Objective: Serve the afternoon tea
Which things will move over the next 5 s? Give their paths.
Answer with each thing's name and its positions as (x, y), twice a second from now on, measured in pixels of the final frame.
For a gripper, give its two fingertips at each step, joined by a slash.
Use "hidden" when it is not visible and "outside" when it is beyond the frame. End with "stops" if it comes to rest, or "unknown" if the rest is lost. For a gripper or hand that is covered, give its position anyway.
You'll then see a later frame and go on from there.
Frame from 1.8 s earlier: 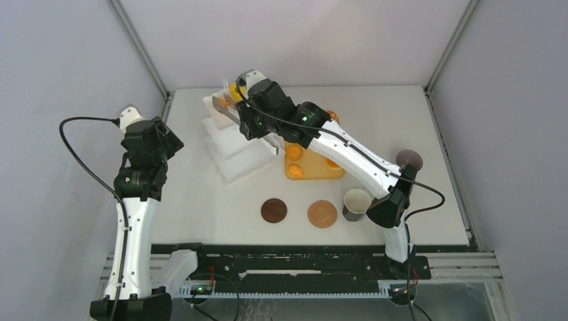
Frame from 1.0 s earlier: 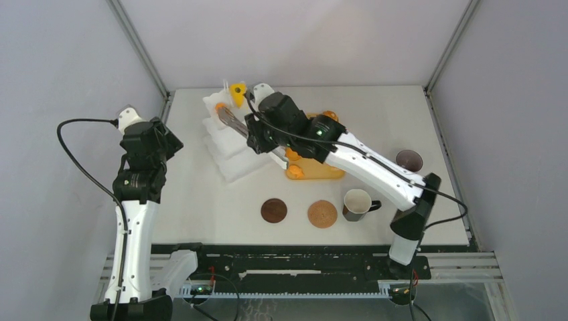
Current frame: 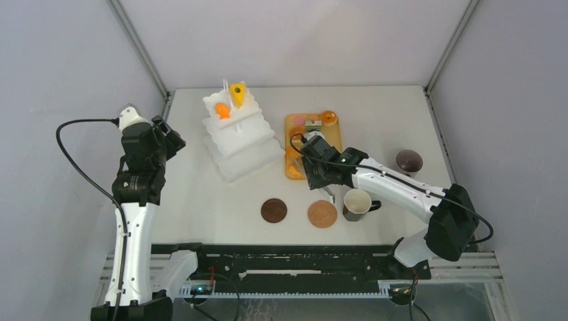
metal tongs: (314, 180) (312, 184) (313, 183) (314, 181) (313, 159) (299, 135) (285, 136) (272, 130) (266, 131) (288, 139) (312, 149)
orange fish-shaped pastry: (296, 171) (296, 171) (296, 170) (297, 168) (294, 139) (280, 111) (267, 118) (254, 116) (247, 119) stops
robot's right gripper: (311, 183)/(318, 180) (310, 187)/(319, 183) (307, 188)/(318, 184) (310, 187)/(316, 184) (315, 164)/(323, 162) (291, 133)/(299, 131) (282, 137)/(289, 134) (267, 130)/(274, 128) (261, 130)/(270, 127) (269, 135)/(276, 133) (304, 144)/(310, 144)

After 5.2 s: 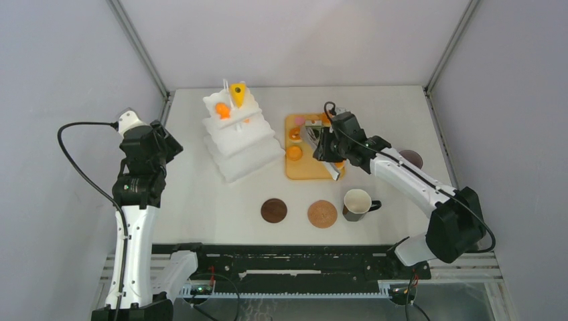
metal tongs: (321, 153) (320, 159) (319, 162) (326, 163) (314, 165) (285, 162) (258, 154) (250, 147) (248, 145) (247, 144) (249, 149)
round orange tart: (294, 153) (293, 150) (291, 148) (295, 143) (277, 144) (244, 141) (220, 134) (214, 126) stops
robot's right gripper: (314, 156)/(322, 156) (311, 166)/(318, 167) (314, 164)/(319, 165) (320, 165)/(324, 166) (316, 163)/(321, 163) (276, 170)/(280, 170) (254, 157)/(258, 158) (243, 146)/(246, 148) (241, 142)/(244, 144) (240, 143)/(245, 146) (242, 149)/(248, 152)

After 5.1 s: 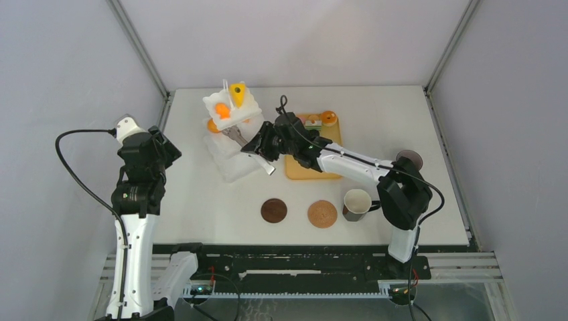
metal tongs: (249, 150) (288, 161) (317, 167) (321, 157) (322, 155) (325, 153) (327, 152) (296, 163) (274, 157) (269, 156) (273, 151)
orange glazed donut: hidden hidden (296, 134) (296, 134) (297, 130) (298, 125) (296, 121) (253, 141) (233, 138) stops
robot's right gripper: (243, 150)/(249, 153) (267, 166)/(272, 167) (322, 165)/(329, 168) (317, 157)/(323, 162) (310, 153)/(315, 159) (316, 152)/(316, 152) (322, 153)/(323, 154) (290, 167)/(292, 167) (270, 161)/(272, 161) (265, 160)/(269, 161) (267, 155)/(273, 157)

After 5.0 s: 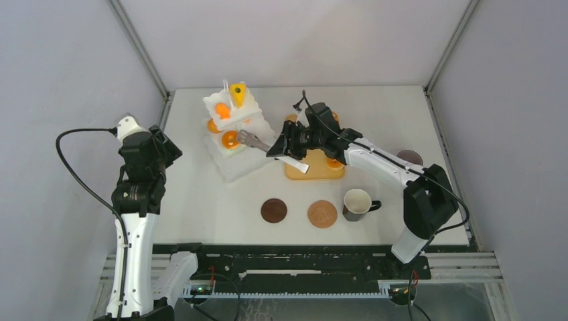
metal tongs: (273, 151) (320, 140) (328, 152) (325, 153) (319, 149) (317, 150) (320, 146) (312, 140) (281, 144) (273, 148) (275, 144)
black round cookie: hidden (313, 135) (313, 135) hidden hidden hidden (311, 125) (297, 116) (261, 124) (253, 132) (252, 134)
robot's right gripper: (269, 154)/(275, 156) (316, 142)/(323, 145) (330, 157)/(339, 159) (321, 153)/(332, 153) (316, 152)/(327, 151) (315, 155)/(323, 154) (318, 148)/(326, 147) (311, 143)/(319, 142) (278, 147)/(286, 144) (269, 152)/(279, 148) (270, 147)/(281, 143)

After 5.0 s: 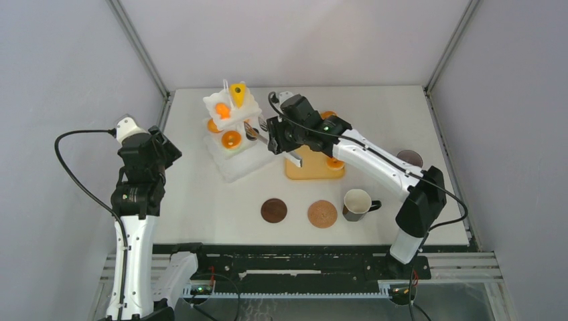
metal tongs: (274, 144) (298, 152) (338, 140) (329, 128) (324, 141) (321, 149) (320, 151) (316, 155) (311, 153) (301, 157) (288, 175)
green layered cake slice: hidden hidden (312, 125) (312, 125) (305, 134) (306, 135) (306, 137) (306, 135) (298, 131) (284, 136) (263, 157)
robot's right gripper: (270, 148)/(281, 143) (296, 156)/(300, 155) (335, 142)/(339, 142) (327, 130)/(331, 130) (322, 144)/(326, 144) (318, 153)/(328, 152) (317, 158)/(328, 155) (317, 157)/(320, 157) (312, 154)/(315, 153) (303, 161)/(306, 159) (293, 179)/(297, 177)

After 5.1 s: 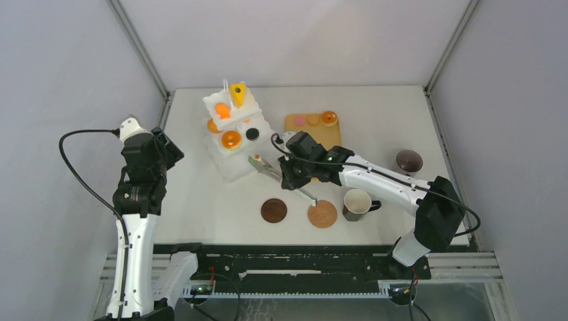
metal tongs: (284, 180) (264, 181) (251, 174) (245, 169) (249, 172) (254, 176) (266, 176) (293, 180) (327, 178) (355, 176) (347, 178)
green layered cake slice: (257, 163) (242, 164) (236, 160) (233, 155) hidden hidden hidden hidden hidden hidden hidden
robot's right gripper: (285, 185)/(289, 183) (264, 186)/(268, 185) (247, 174)/(251, 173) (242, 168)/(245, 167) (240, 170)/(249, 167) (250, 178)/(259, 175) (264, 184)/(273, 181) (288, 186)/(294, 184) (333, 175)/(341, 175) (348, 177)/(358, 179) (339, 179)/(349, 181)

